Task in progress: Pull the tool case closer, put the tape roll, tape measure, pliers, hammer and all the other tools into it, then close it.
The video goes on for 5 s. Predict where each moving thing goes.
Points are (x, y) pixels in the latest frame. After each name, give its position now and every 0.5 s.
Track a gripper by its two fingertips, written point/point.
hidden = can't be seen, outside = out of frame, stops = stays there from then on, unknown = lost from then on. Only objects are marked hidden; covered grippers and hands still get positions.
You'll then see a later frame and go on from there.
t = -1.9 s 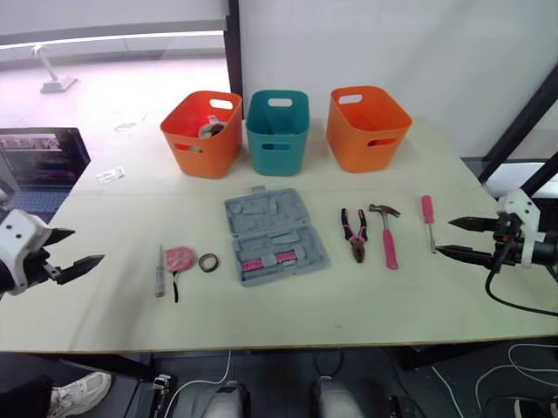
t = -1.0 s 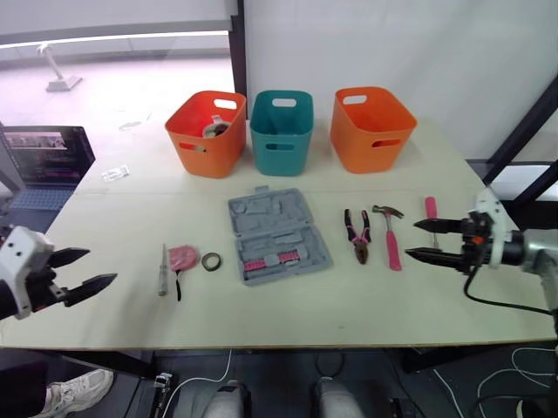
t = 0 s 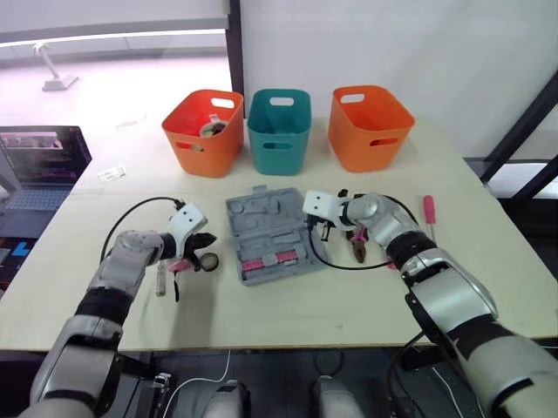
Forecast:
grey tool case: (276, 237) (272, 237) (270, 238) (271, 242) (273, 245) (282, 255) (291, 275) (291, 288) (291, 298) (293, 307) (295, 309)
left gripper: (216, 238)/(201, 267) (227, 236)/(211, 266) (233, 237)/(216, 265) (232, 239)/(214, 266) (233, 242)/(214, 269) (242, 255)/(223, 286) (248, 272)/(227, 306) (249, 282)/(226, 318) (248, 290)/(224, 328) (248, 297)/(224, 338) (245, 301)/(223, 342)
right gripper: (310, 219)/(323, 239) (303, 221)/(318, 243) (303, 224)/(321, 246) (306, 232)/(327, 253) (306, 235)/(328, 256) (315, 244)/(340, 263) (326, 266)/(356, 286) (328, 280)/(362, 301) (328, 289)/(365, 310) (330, 296)/(367, 316) (331, 297)/(369, 317)

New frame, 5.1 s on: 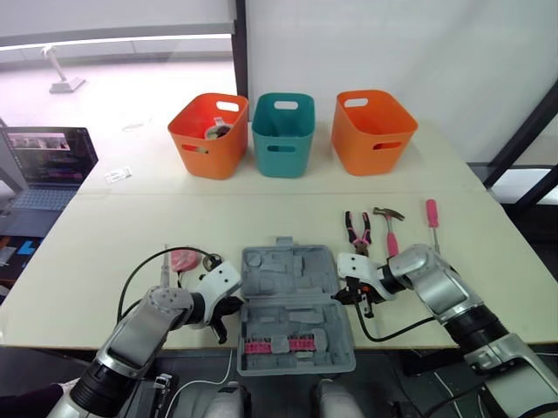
left gripper: (244, 302)/(222, 343) (246, 302)/(224, 343) (247, 303)/(224, 344) (176, 307)/(184, 330) (75, 313)/(107, 329) (57, 309)/(93, 327) (49, 338)/(95, 348) (102, 310)/(135, 322) (170, 266)/(185, 283) (209, 252)/(214, 265) (217, 257)/(220, 270)
right gripper: (331, 297)/(369, 317) (332, 298)/(369, 318) (331, 301)/(369, 320) (367, 273)/(376, 286) (411, 250)/(403, 269) (401, 237)/(397, 262) (341, 214)/(352, 244) (325, 219)/(334, 251) (322, 230)/(324, 265) (322, 236)/(319, 270) (323, 238)/(318, 272)

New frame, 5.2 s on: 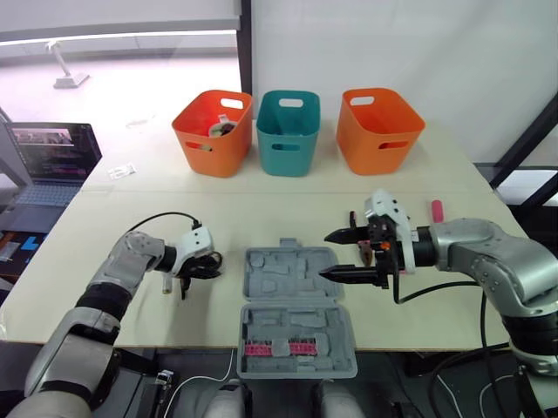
black tape roll: (213, 260) (214, 256) (239, 255) (259, 254) (259, 255) (258, 257) stops
left gripper: (218, 259)/(221, 273) (220, 255)/(223, 263) (245, 255)/(246, 264) (265, 254)/(264, 264) (264, 249)/(265, 262) (263, 244)/(265, 260) (263, 240)/(266, 257) (265, 240)/(268, 250) (210, 244)/(222, 257) (142, 249)/(165, 267) (70, 266)/(101, 284)
right gripper: (323, 239)/(318, 273) (323, 238)/(318, 273) (324, 241)/(318, 275) (324, 243)/(317, 277) (325, 241)/(318, 275) (326, 239)/(318, 272) (326, 236)/(318, 270) (325, 234)/(317, 268) (362, 231)/(350, 260) (409, 228)/(392, 250) (454, 229)/(431, 244)

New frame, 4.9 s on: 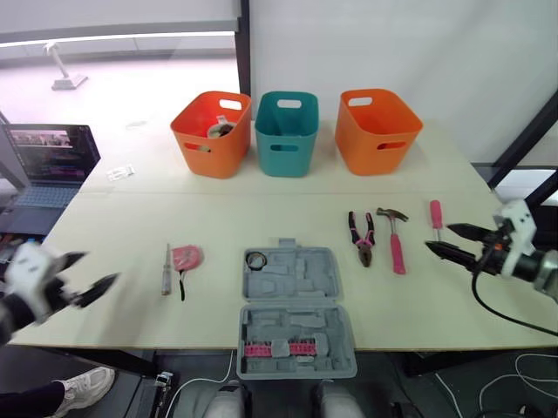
pink tape measure: (188, 257) (188, 257) (188, 257) (188, 257) (188, 257) (188, 257) (191, 264) (199, 282) (206, 299) (210, 311) (211, 313)
left gripper: (87, 253)/(119, 274) (0, 318)/(33, 322) (49, 257)/(97, 264) (173, 266)/(202, 259) (185, 265)/(203, 265) (188, 272)/(196, 271) (189, 280)/(194, 279) (191, 298)/(195, 297) (193, 316)/(196, 316) (186, 332)/(198, 336) (167, 342)/(199, 360)
right gripper: (446, 226)/(425, 242) (484, 241)/(457, 253) (398, 187)/(383, 212) (323, 199)/(327, 236) (325, 208)/(328, 243) (329, 211)/(331, 246) (327, 214)/(328, 249) (322, 221)/(324, 255) (317, 227)/(319, 260) (313, 230)/(315, 263) (312, 227)/(313, 260)

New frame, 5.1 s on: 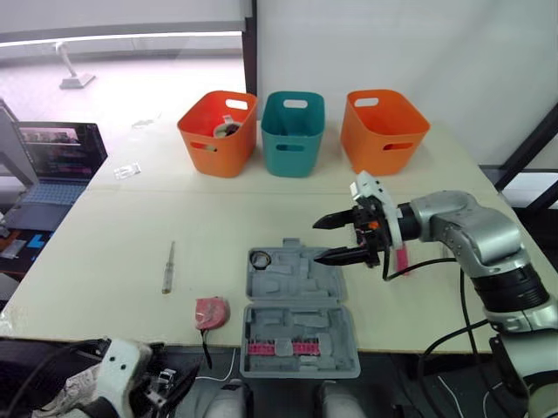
pink tape measure: (211, 313) (209, 315) (208, 315) (207, 313) (217, 279) (243, 256) (260, 255) (286, 253) (353, 286) (366, 297) (368, 299)
left gripper: (163, 344)/(200, 365) (181, 301)/(192, 340) (203, 294)/(206, 333) (208, 293)/(211, 329) (217, 261)/(220, 296) (245, 239)/(246, 275) (260, 237)/(260, 278) (255, 239)/(254, 283) (236, 271)/(240, 319) (241, 270)/(251, 320) (246, 260)/(257, 306)
right gripper: (312, 226)/(313, 259) (311, 233)/(312, 267) (317, 228)/(316, 262) (321, 223)/(318, 258) (315, 232)/(306, 259) (285, 250)/(284, 265) (267, 253)/(274, 263) (287, 246)/(293, 254) (352, 279)/(357, 283) (362, 284)/(367, 286) (368, 275)/(373, 293)

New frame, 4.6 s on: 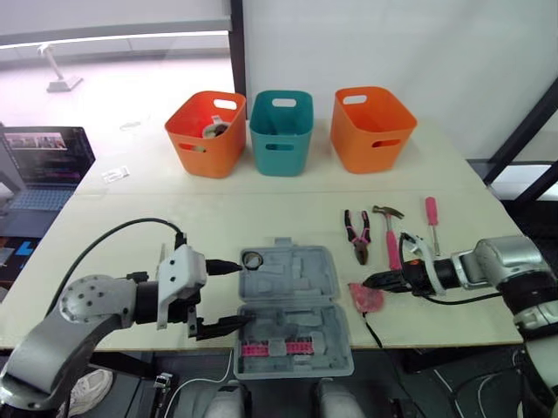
pink tape measure: (366, 298) (369, 299) (370, 299) (366, 296) (366, 294) (369, 279) (338, 257) (324, 259) (321, 264) (317, 264) (315, 262)
left gripper: (243, 268)/(254, 318) (246, 259)/(258, 303) (248, 253)/(260, 294) (246, 261)/(258, 305) (244, 262)/(257, 305) (235, 265)/(248, 306) (214, 268)/(233, 305) (207, 270)/(229, 307) (206, 269)/(227, 307) stops
right gripper: (362, 283)/(367, 285) (369, 273)/(375, 295) (372, 267)/(378, 305) (361, 278)/(366, 314) (358, 278)/(364, 311) (359, 264)/(364, 294) (330, 246)/(333, 270) (317, 249)/(316, 271) (314, 253)/(313, 276) (310, 254)/(309, 278) (311, 241)/(309, 264)

